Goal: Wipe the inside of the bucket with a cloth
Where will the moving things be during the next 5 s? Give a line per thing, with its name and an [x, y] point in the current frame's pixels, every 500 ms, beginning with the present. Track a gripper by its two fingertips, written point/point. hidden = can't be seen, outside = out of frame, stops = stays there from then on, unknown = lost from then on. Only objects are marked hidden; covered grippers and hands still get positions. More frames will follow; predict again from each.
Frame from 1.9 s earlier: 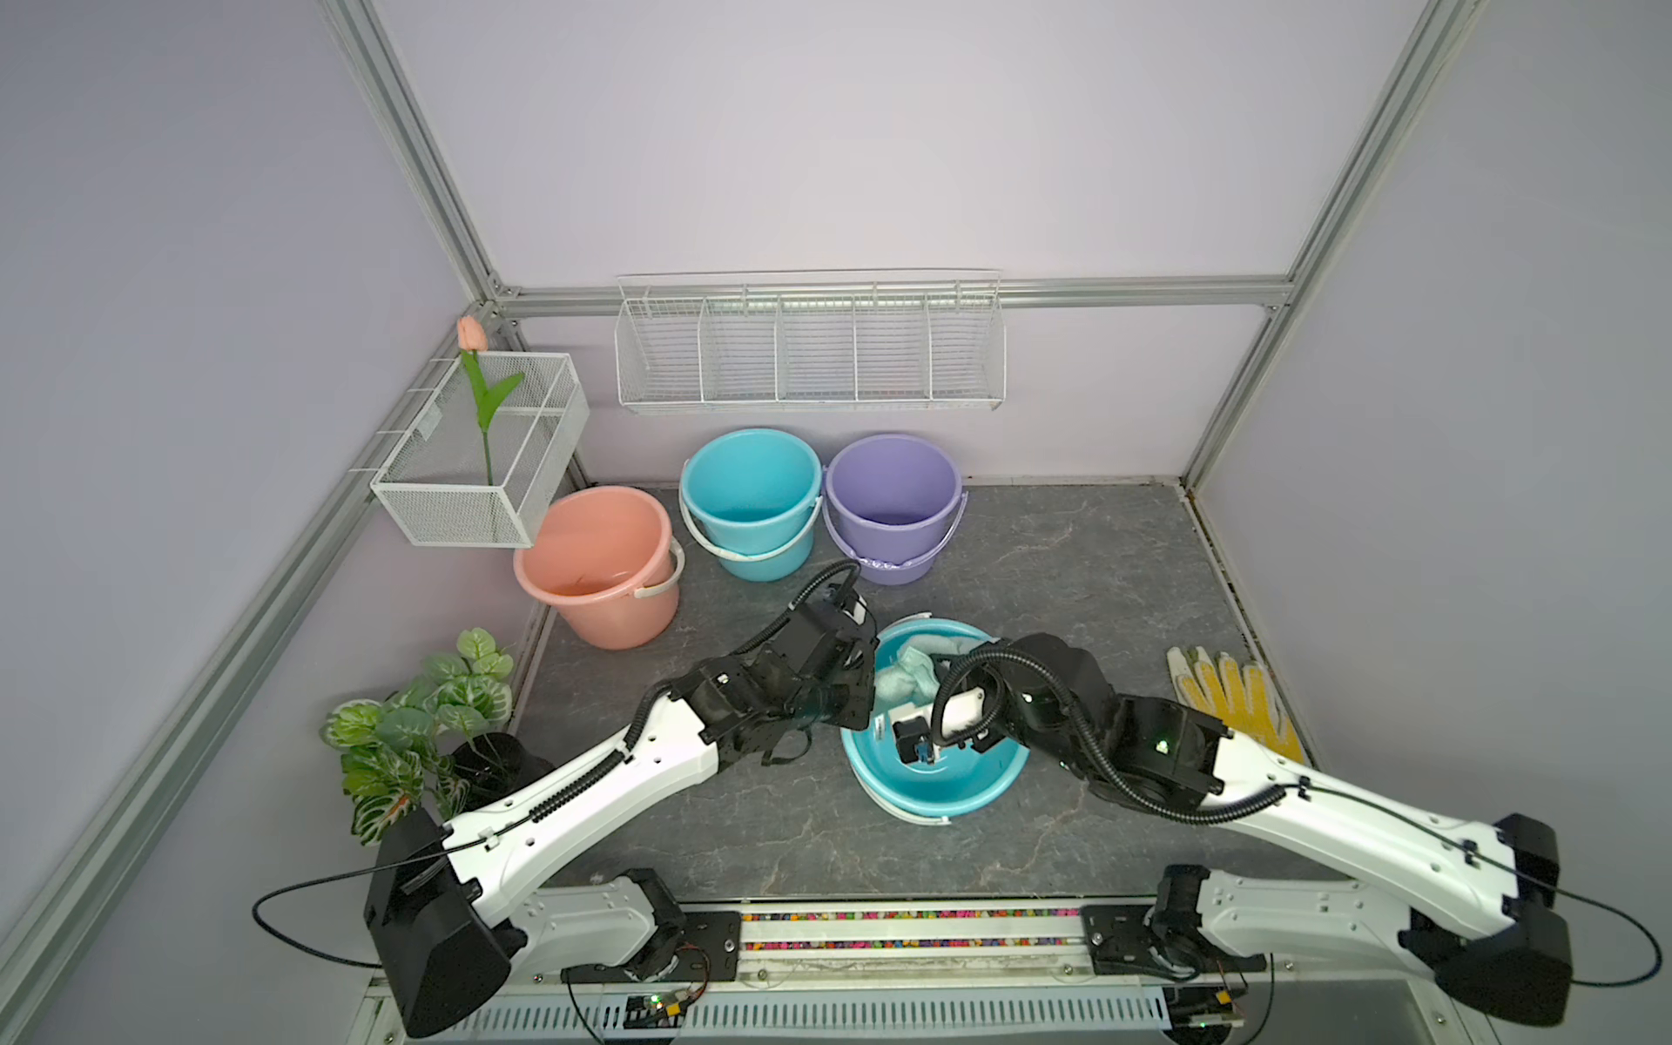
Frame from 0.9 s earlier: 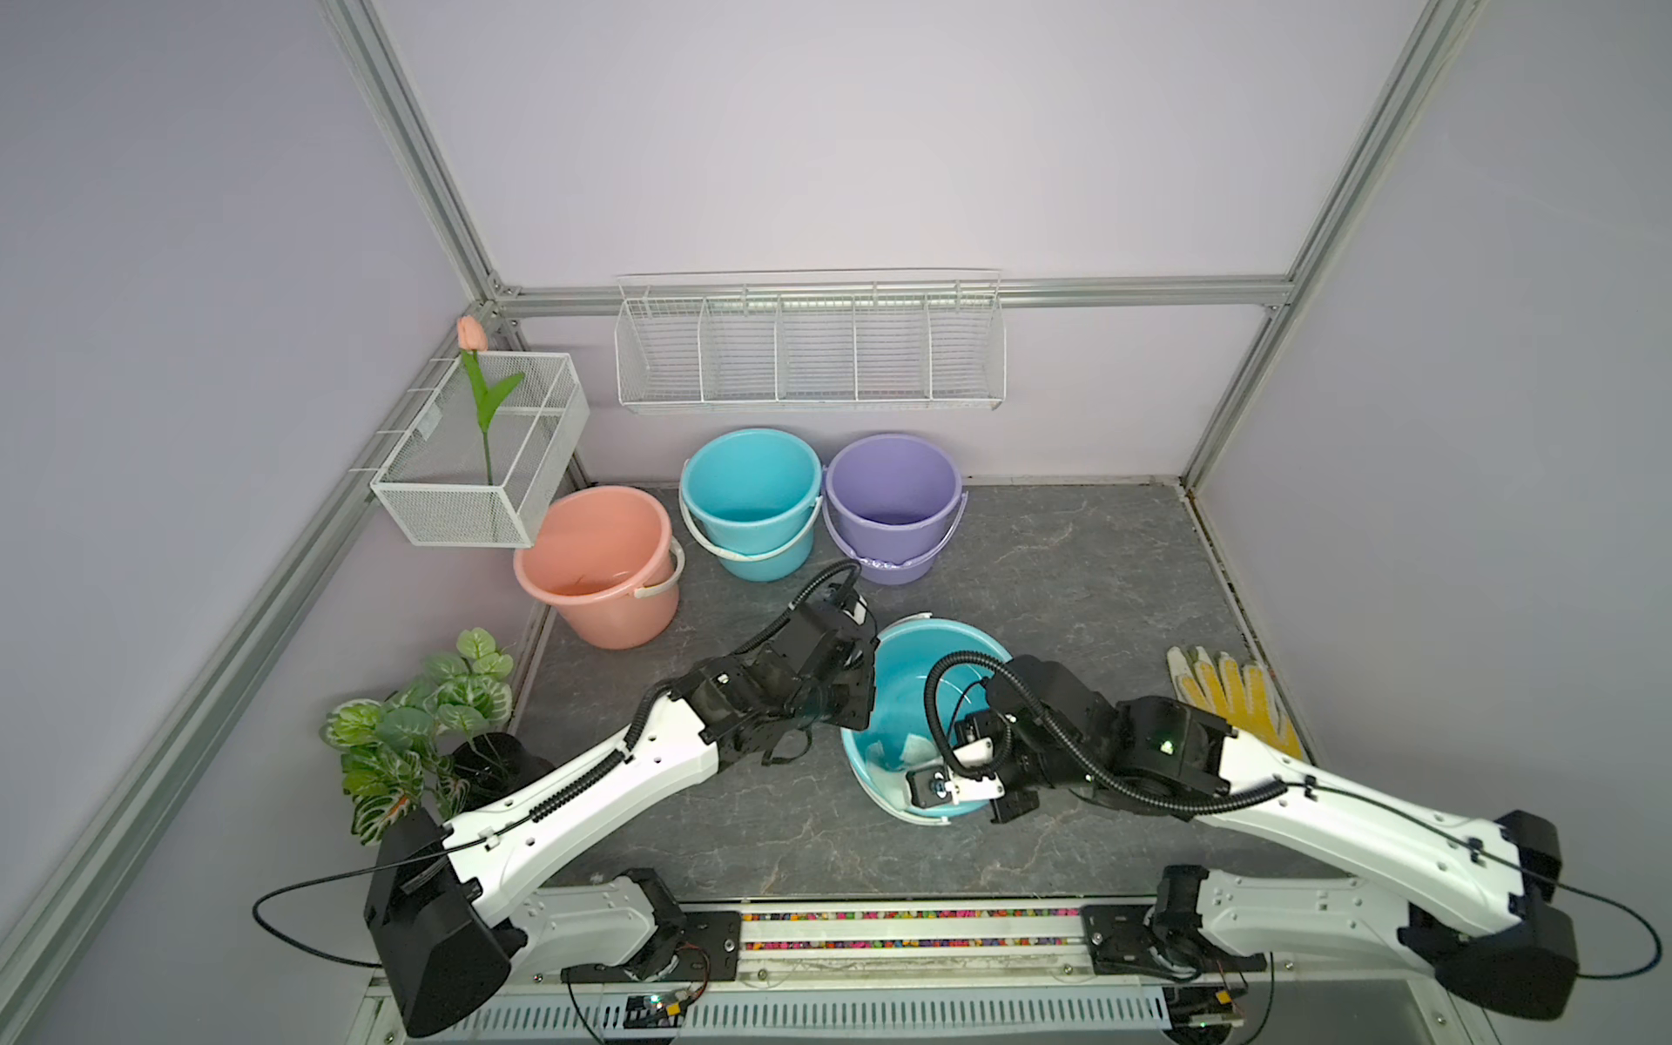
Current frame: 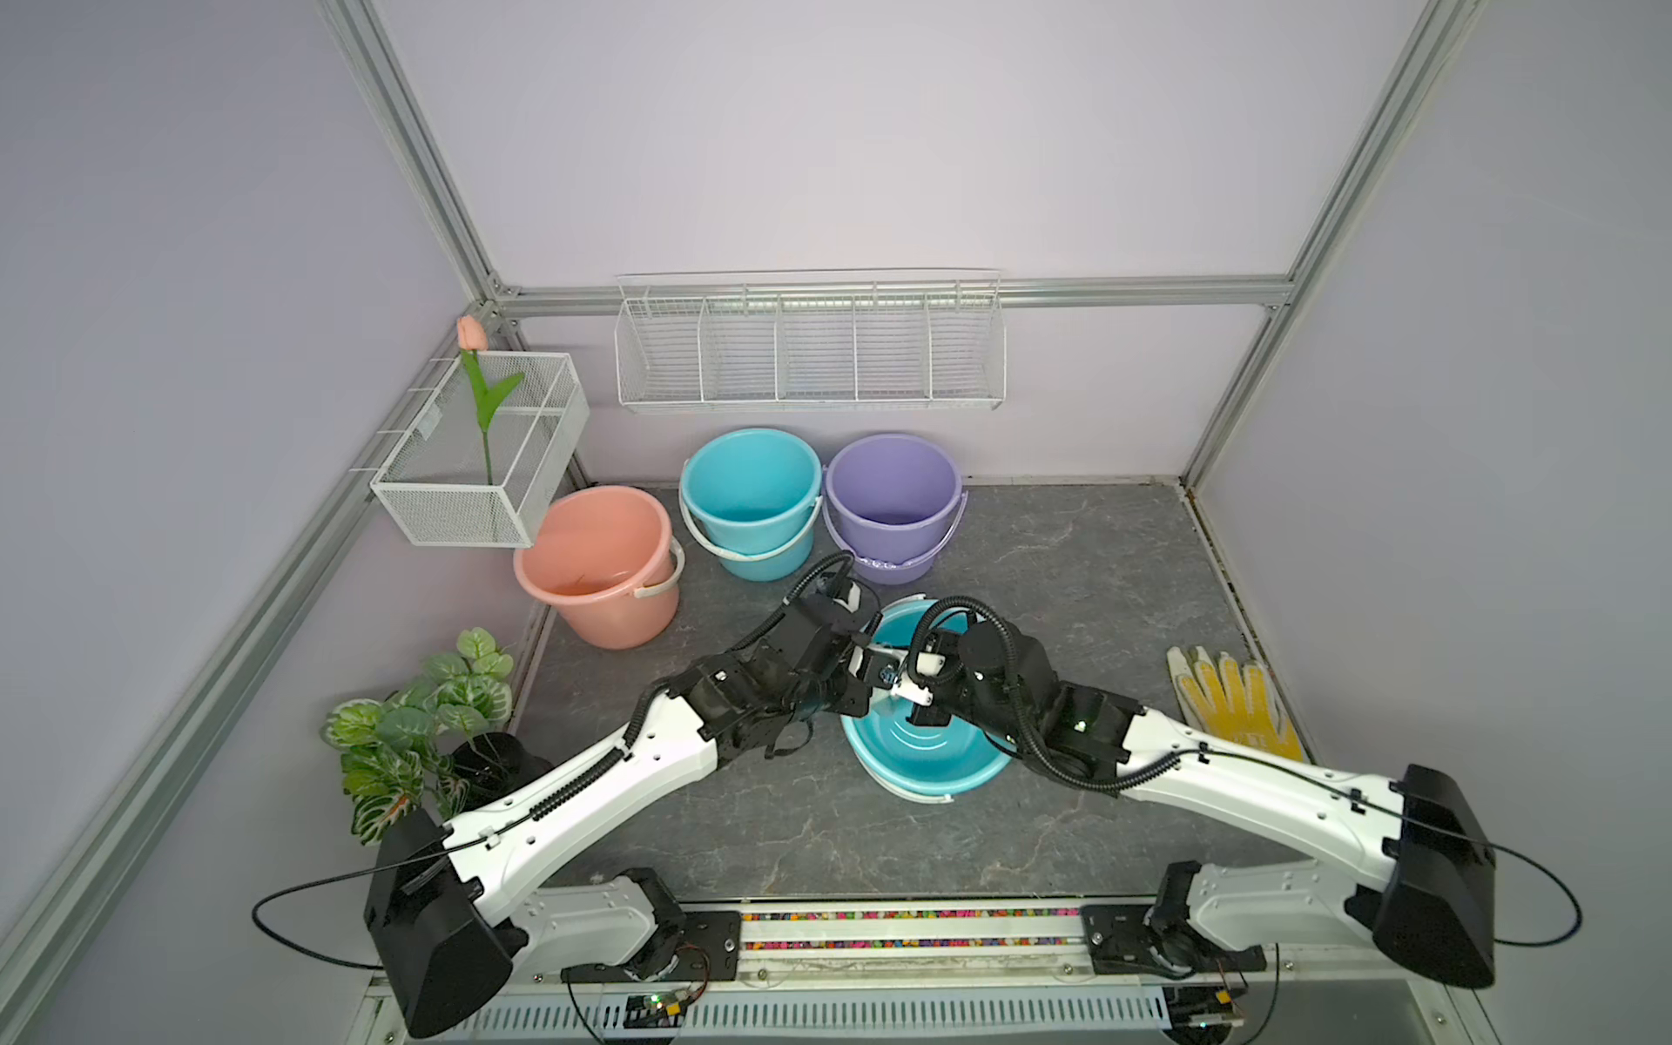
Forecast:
turquoise bucket: [930, 700] [934, 708] [937, 717] [938, 717] [938, 716] [938, 710] [942, 708] [943, 712] [945, 712] [950, 704] [970, 688]
mint green cloth: [909, 669] [939, 704] [969, 740] [946, 733] [911, 714] [908, 669] [970, 660] [976, 727] [947, 769] [919, 724] [992, 630]
robot's right gripper: [878, 649]/[880, 645] [956, 631]/[958, 627] [999, 698]/[999, 693] [951, 763]/[950, 758] [880, 709]/[881, 704] [904, 635]/[907, 631] [966, 633]/[968, 628] [1003, 701]/[1004, 696] [952, 772]/[951, 766] [885, 710]/[886, 705] [995, 608]/[999, 604]

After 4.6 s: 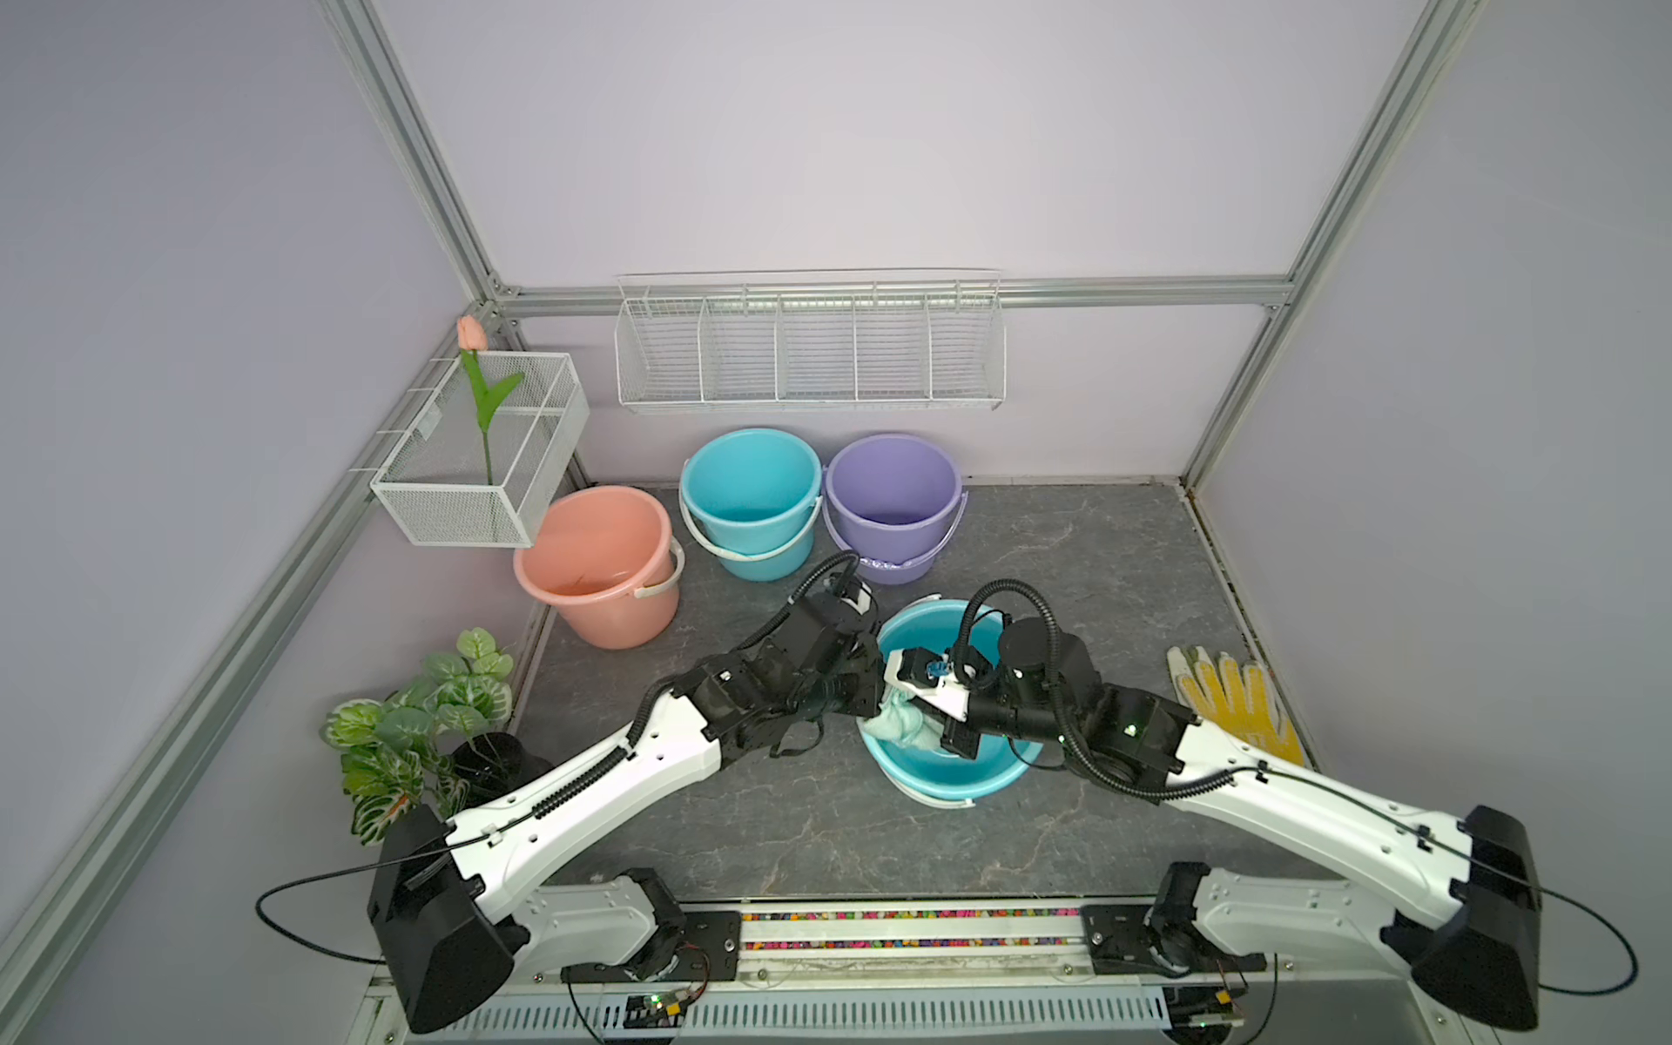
turquoise bucket: [951, 703] [974, 684] [1051, 597] [1052, 535] [1065, 514] [1072, 524] [1074, 538] stops
mint green cloth: [914, 713] [1011, 609] [1120, 565] [1177, 546] [1194, 541] [1194, 541] [1194, 545] [1184, 552] [1171, 556] [1154, 554] [1139, 554]
robot's left gripper: [877, 671]/[885, 672] [898, 657]/[906, 657] [969, 587]/[977, 586] [987, 518]/[994, 516] [1005, 514]/[1012, 512] [1011, 523]/[1021, 519] [1013, 522]/[1036, 512] [983, 510]/[1016, 499] [889, 526]/[929, 508] [839, 521]/[873, 499] [850, 532]/[868, 520]
robot's right gripper: [889, 692]/[890, 687] [1037, 583]/[1042, 580] [1167, 542]/[1173, 541] [1229, 525]/[1237, 525] [1233, 525]/[1240, 525] [1233, 527]/[1240, 527] [1238, 531]/[1245, 530] [1231, 538]/[1239, 537] [1200, 539]/[1207, 539] [1183, 538]/[1190, 537] [1172, 538]/[1179, 537]

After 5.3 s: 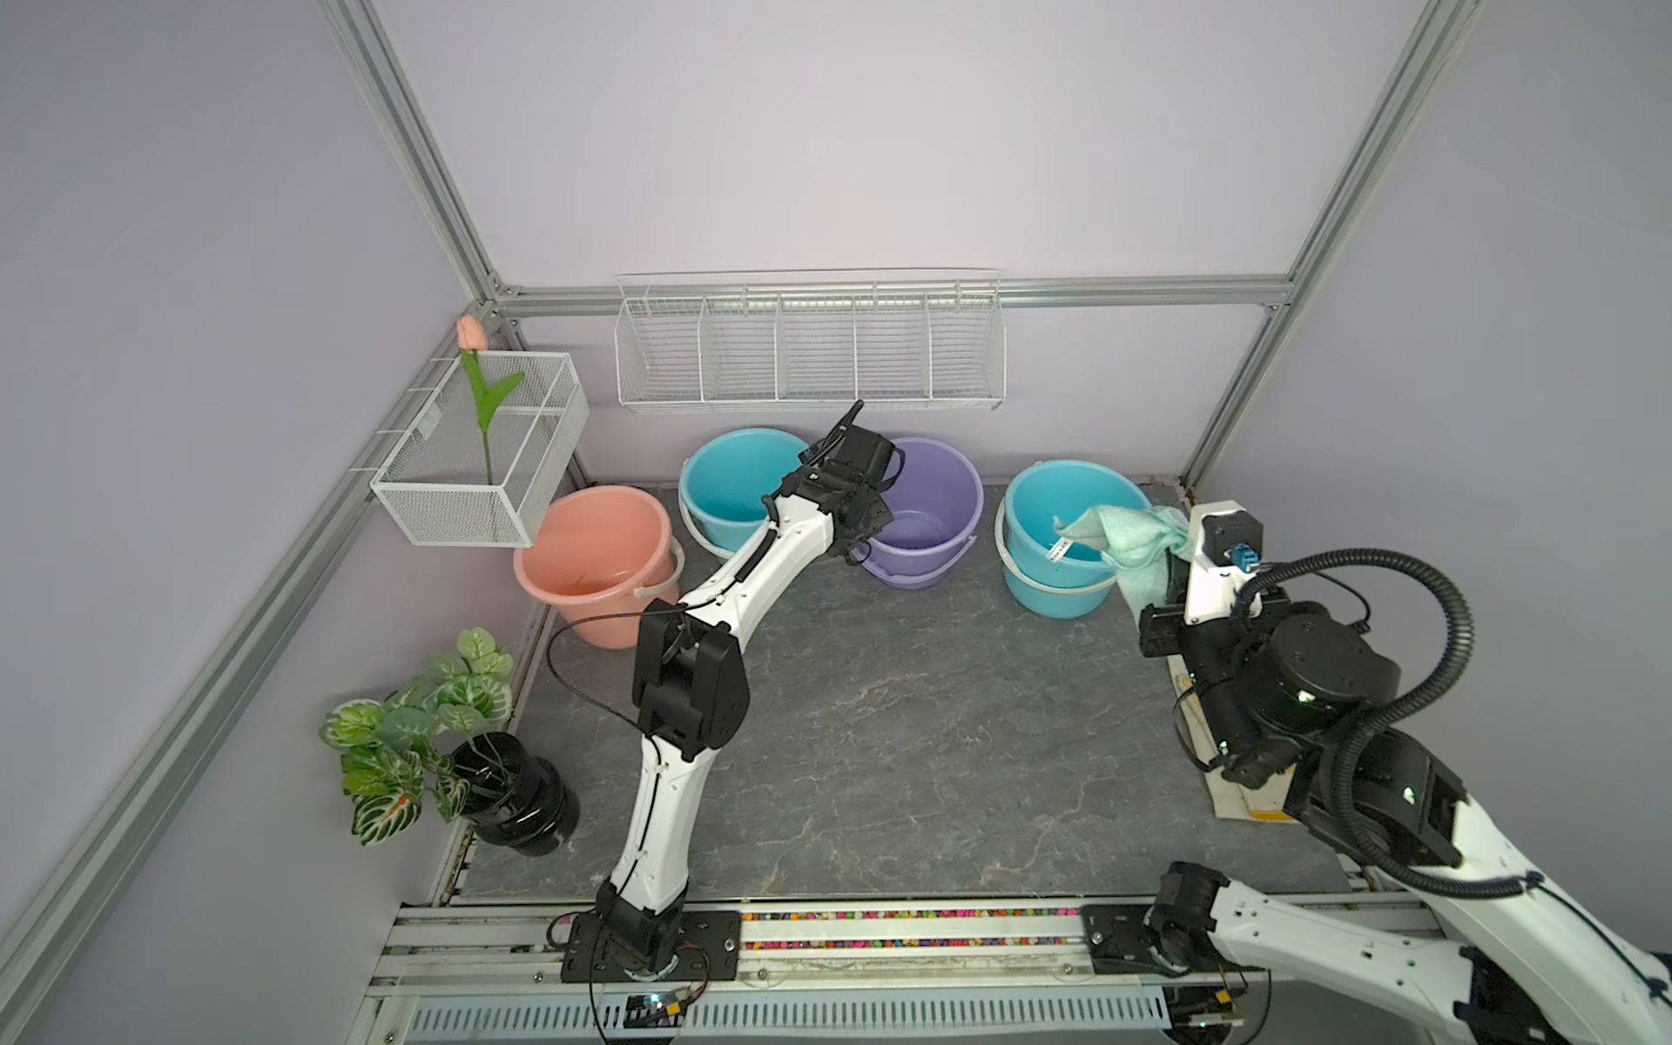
purple bucket: [914, 512] [914, 530] [909, 605] [913, 672] [920, 690] [926, 704] stops
mint green cloth: [1131, 554] [1116, 556] [1059, 583] [989, 622] [946, 676] [908, 717] [901, 704] [908, 700] [912, 738] [892, 729] [905, 695]
robot's left gripper: [857, 531]/[866, 525] [852, 546]/[857, 543] [826, 589]/[832, 587] [842, 664]/[848, 663] [851, 682]/[857, 682] stops
robot's right gripper: [1168, 537]/[1175, 536] [1154, 538]/[1160, 537] [1097, 551]/[1102, 550] [1006, 593]/[1010, 590] [937, 650]/[941, 647] [896, 706]/[899, 702] [877, 682]/[879, 678] [935, 686]/[936, 681] [925, 757]/[925, 753] [880, 750]/[880, 746] [906, 677]/[908, 674]

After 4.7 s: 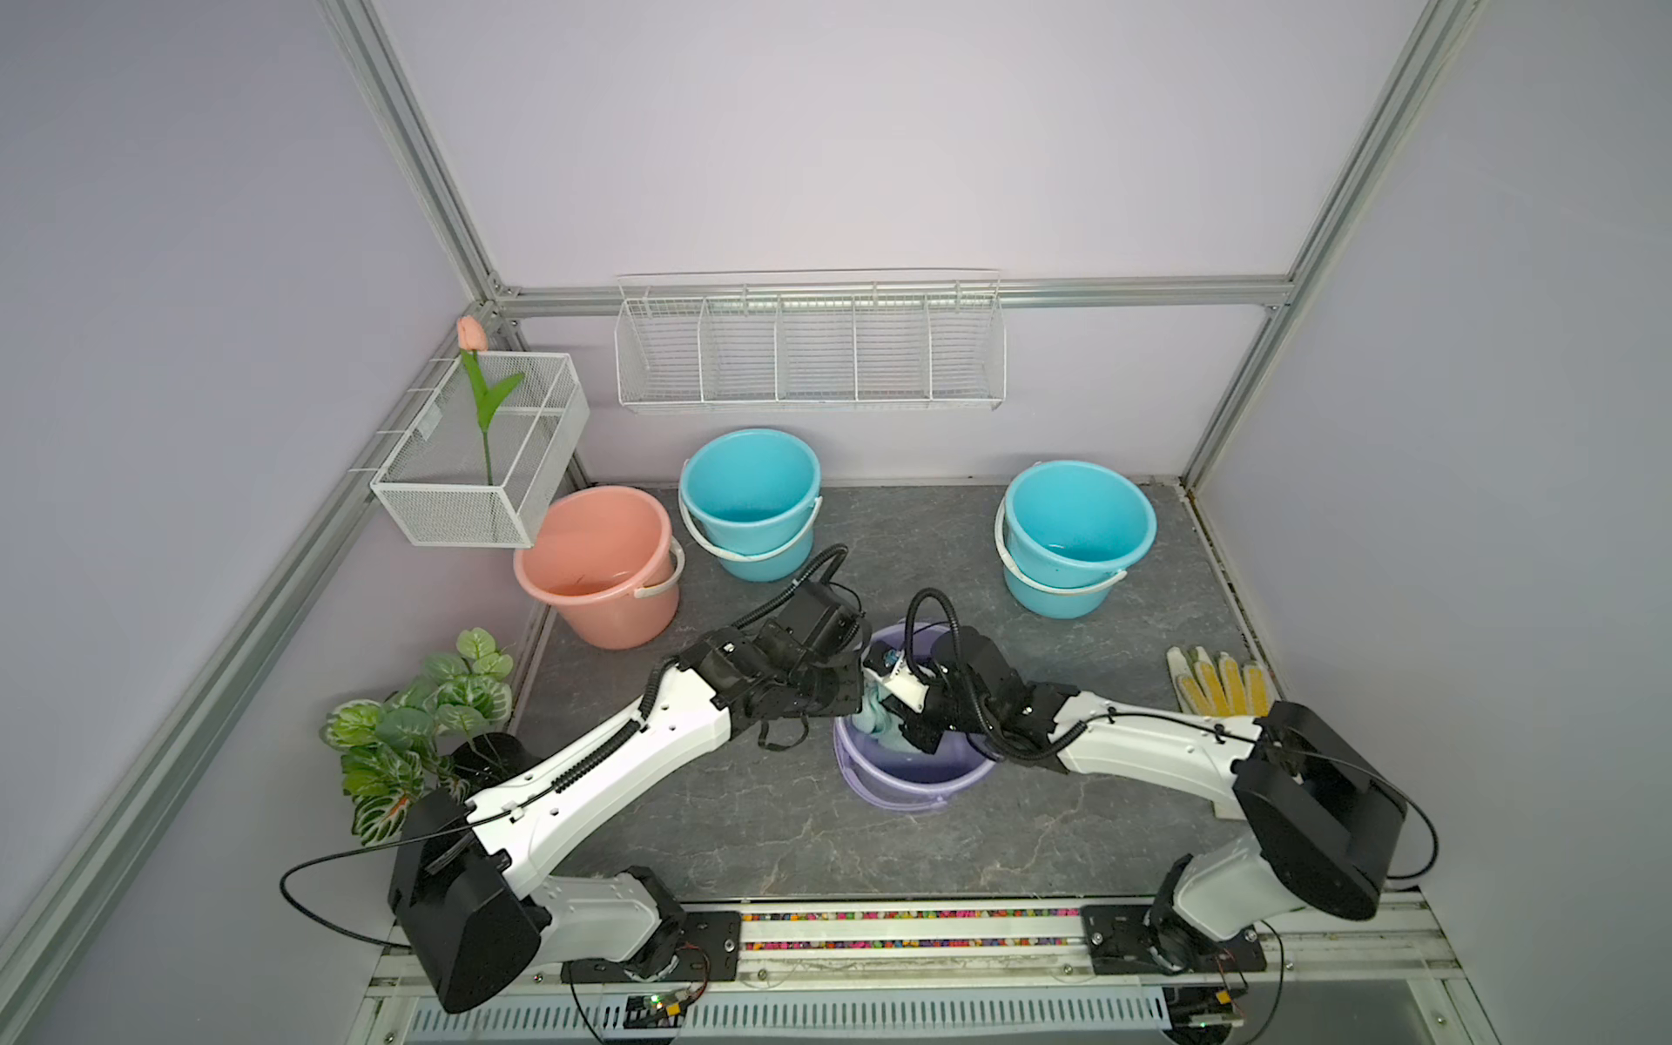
mint green cloth: [894, 711] [910, 700] [917, 749] [894, 747] [891, 708] [914, 695] [933, 731] [912, 758] [907, 731] [916, 658] [911, 678]
robot's right gripper: [875, 702]/[876, 698] [926, 684]/[927, 680] [939, 745]/[939, 741] [881, 781]/[881, 777] [869, 697]/[871, 693] [920, 687]/[921, 682] [944, 724]/[944, 720] [902, 784]/[902, 780] [891, 741]/[891, 737] [923, 649]/[924, 644] [903, 668]/[901, 664]

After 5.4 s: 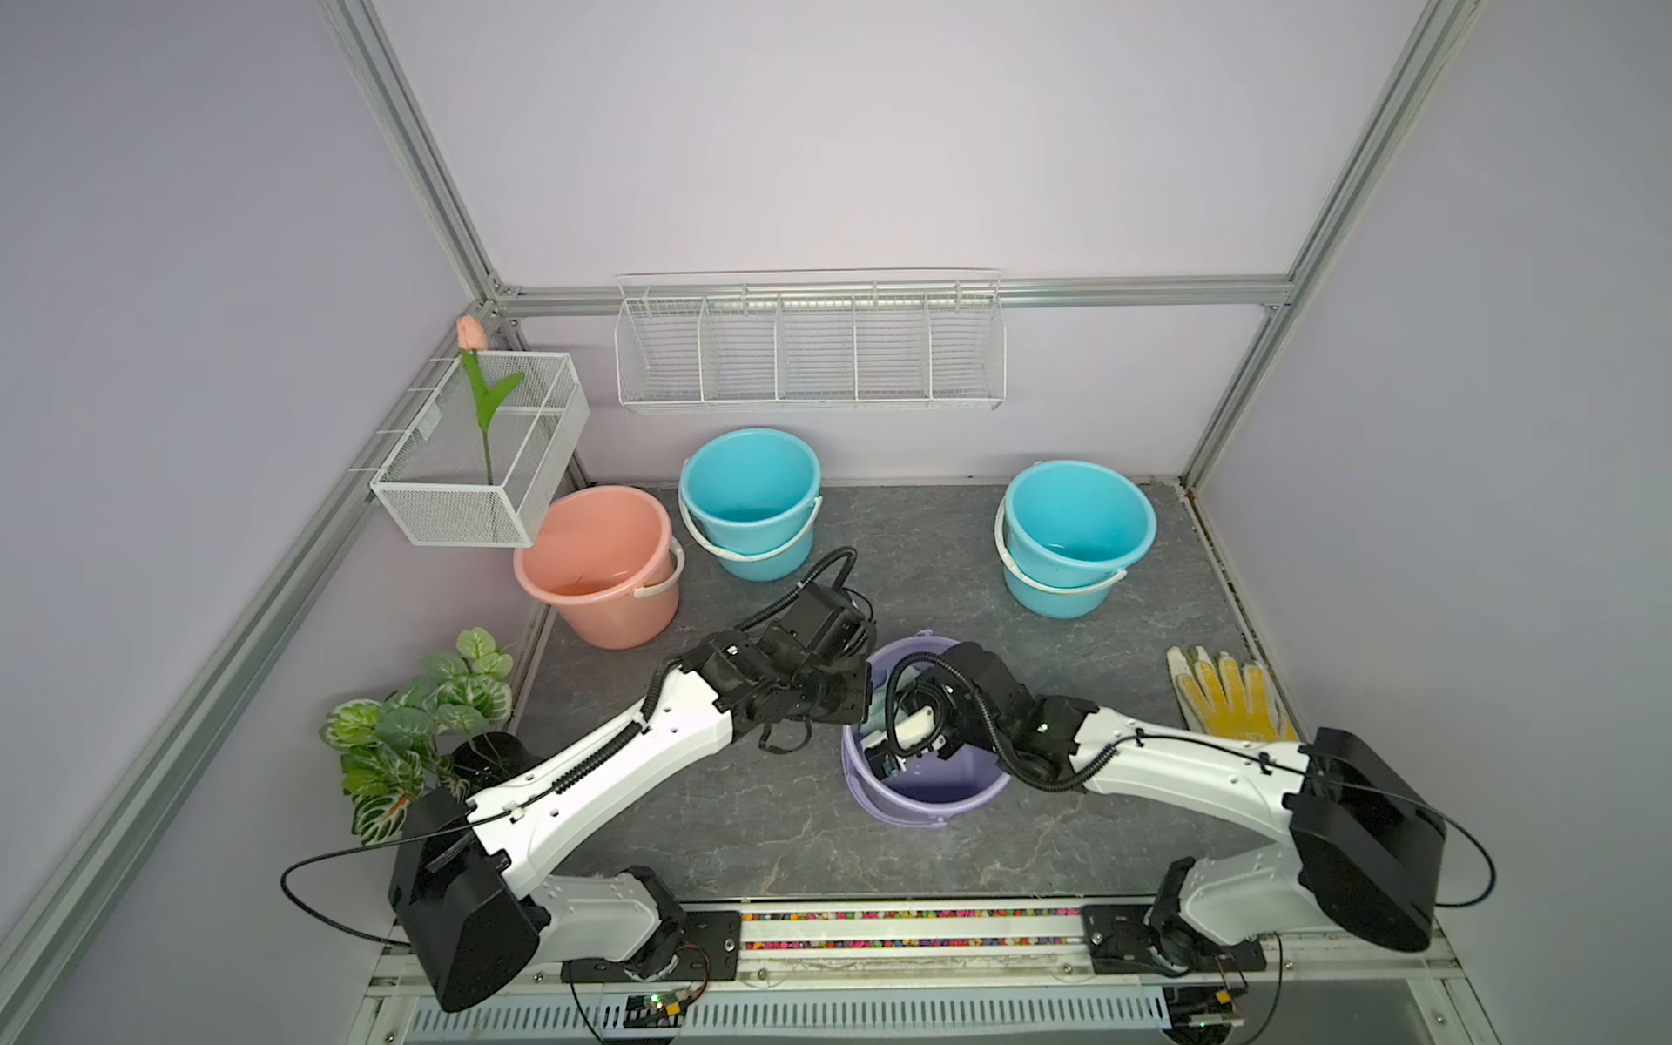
mint green cloth: [896, 713] [889, 711] [892, 716] [897, 723] [913, 715] [930, 697] [934, 702] [925, 731] [918, 745] [938, 704] [959, 712]
robot's right gripper: [896, 697]/[894, 694] [890, 701]/[889, 697] [890, 697]/[888, 693] [891, 728]/[890, 724] [910, 717]/[909, 713] [950, 690]/[949, 686] [957, 673]/[955, 669] [931, 715]/[928, 712] [913, 732]/[910, 729] [944, 692]/[944, 687] [995, 695]/[998, 690]

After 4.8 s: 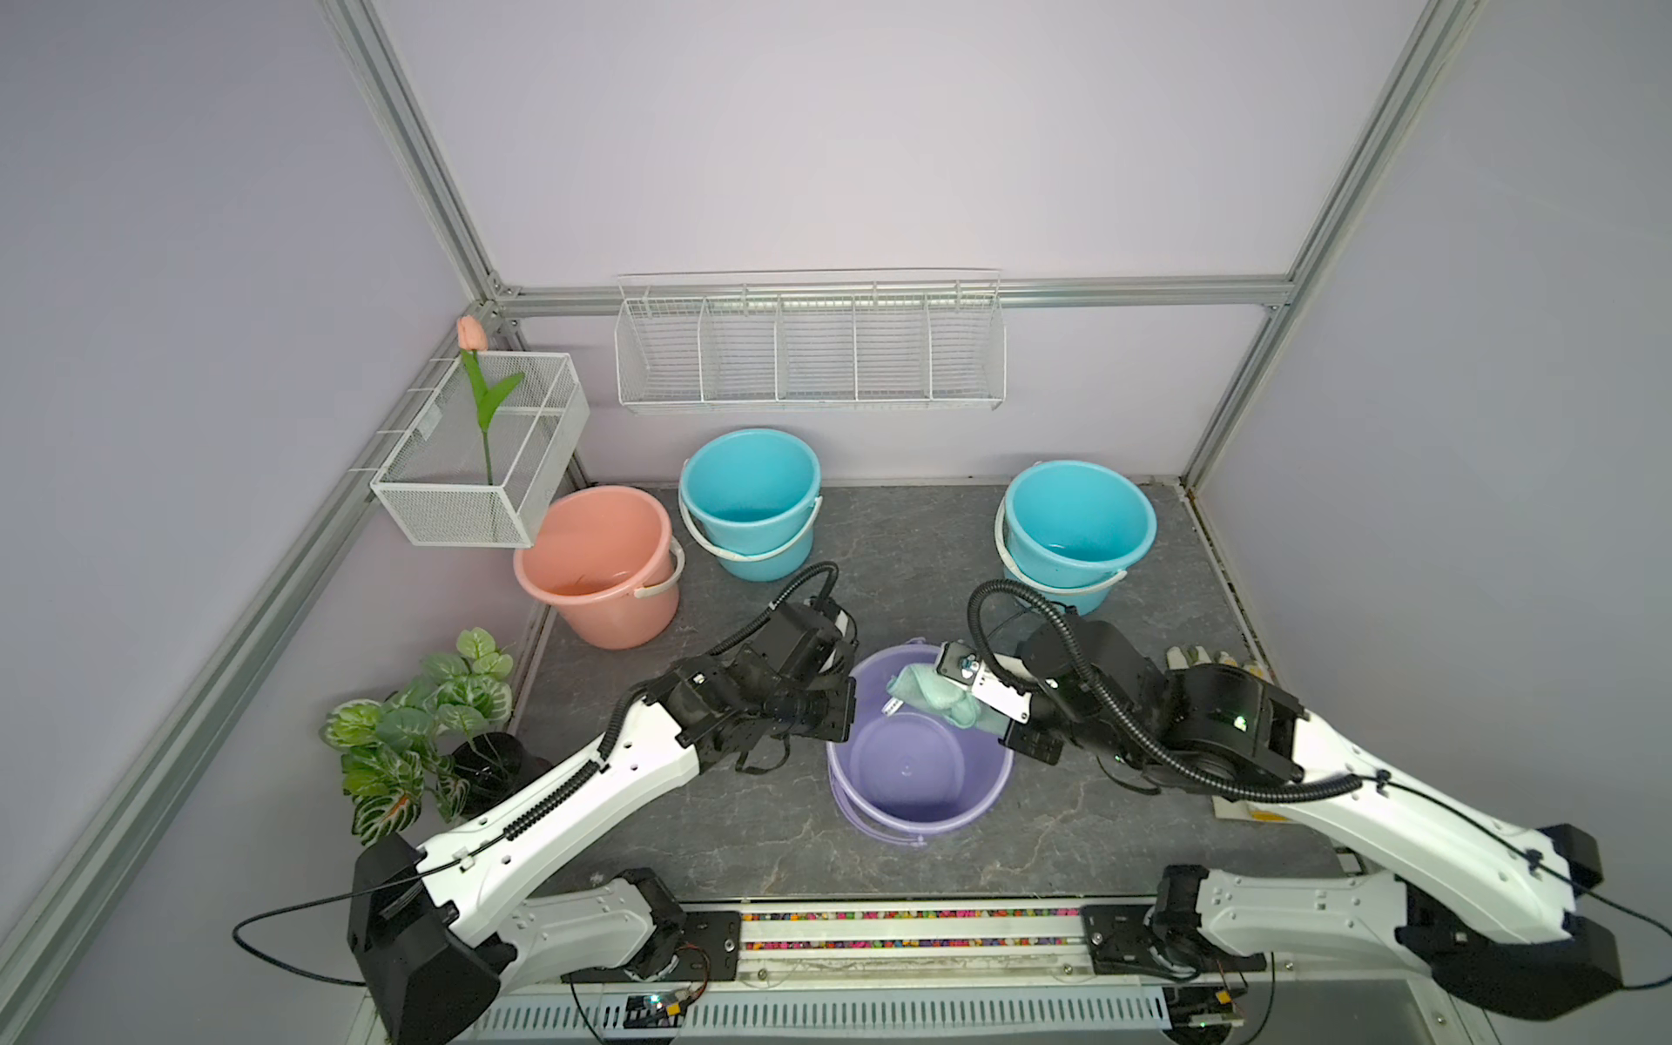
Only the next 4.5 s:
mint green cloth: [951, 698] [972, 734] [935, 765] [925, 773] [927, 765] [919, 773] [911, 780] [906, 772] [901, 761] [897, 749]
robot's right gripper: [982, 683]/[984, 678] [967, 713]/[970, 710] [935, 752]/[938, 749] [916, 773]/[919, 770] [924, 748]/[927, 745] [933, 772]/[937, 770] [897, 785]/[901, 783] [905, 791]/[909, 790] [915, 762]/[918, 761] [890, 734]/[894, 733]

